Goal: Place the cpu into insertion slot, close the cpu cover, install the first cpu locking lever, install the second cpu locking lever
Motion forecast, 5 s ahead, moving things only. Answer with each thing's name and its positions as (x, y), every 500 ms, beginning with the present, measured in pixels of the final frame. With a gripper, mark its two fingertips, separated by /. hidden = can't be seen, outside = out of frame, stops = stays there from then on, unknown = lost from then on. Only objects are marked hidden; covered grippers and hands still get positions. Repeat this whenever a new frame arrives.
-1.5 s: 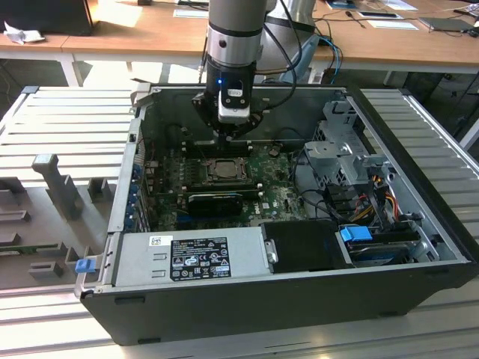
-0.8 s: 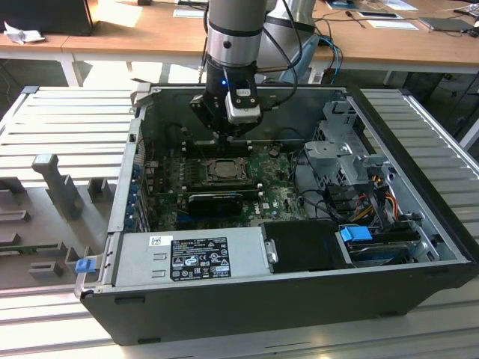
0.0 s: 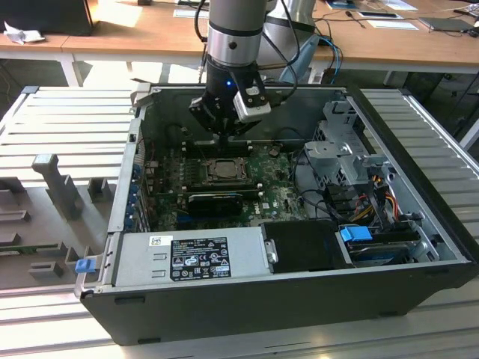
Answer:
gripper: (223, 150)/(223, 150) (223, 150)/(223, 150) (222, 150)/(222, 150) (219, 145)/(218, 145) (216, 145)/(216, 145) (214, 145)/(213, 145) (204, 146)/(204, 146) (198, 147)/(198, 147) (195, 148)/(195, 148) (192, 148)/(192, 148) (189, 147)/(188, 147)

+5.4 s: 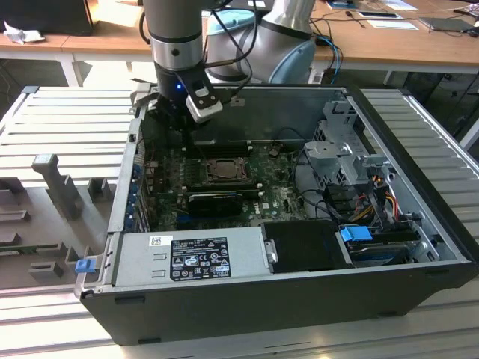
first metal cpu locking lever: (198, 148) (199, 147) (203, 146) (208, 144) (214, 147) (220, 151) (222, 152) stops
gripper: (188, 145)/(187, 145) (190, 143)/(190, 143) (197, 143)/(196, 143) (205, 143)/(204, 143) (212, 144)/(212, 144) (213, 144)/(213, 144) (219, 147)/(218, 147) (221, 149)/(221, 149) (222, 149)/(222, 149) (226, 149)/(226, 149) (228, 149)/(227, 149)

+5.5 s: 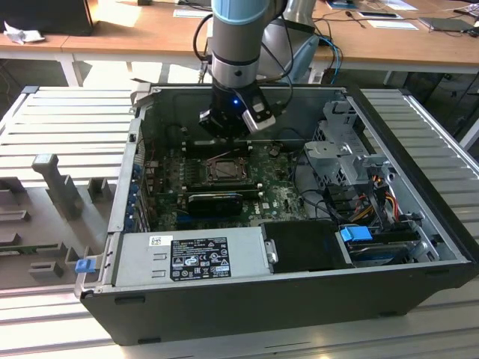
gripper: (229, 150)/(229, 150) (230, 151)/(230, 151) (231, 152)/(231, 152) (231, 154)/(231, 154) stops

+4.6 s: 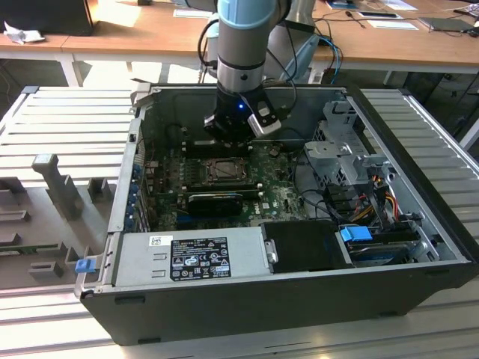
gripper: (233, 155)/(233, 155) (233, 156)/(233, 156) (234, 157)/(233, 157) (234, 152)/(234, 152) (234, 150)/(234, 150) (234, 151)/(234, 151) (234, 152)/(234, 152) (235, 154)/(234, 154) (235, 158)/(235, 158) (236, 170)/(236, 170) (236, 174)/(235, 174)

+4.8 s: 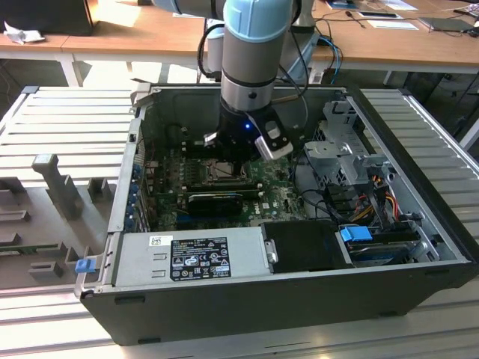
gripper: (236, 173)/(236, 173) (228, 176)/(228, 176) (223, 177)/(223, 177) (221, 178)/(221, 178) (217, 180)/(217, 180) (215, 180)/(215, 180) (212, 180)/(212, 180) (211, 181)/(210, 181) (208, 183)/(208, 183) stops

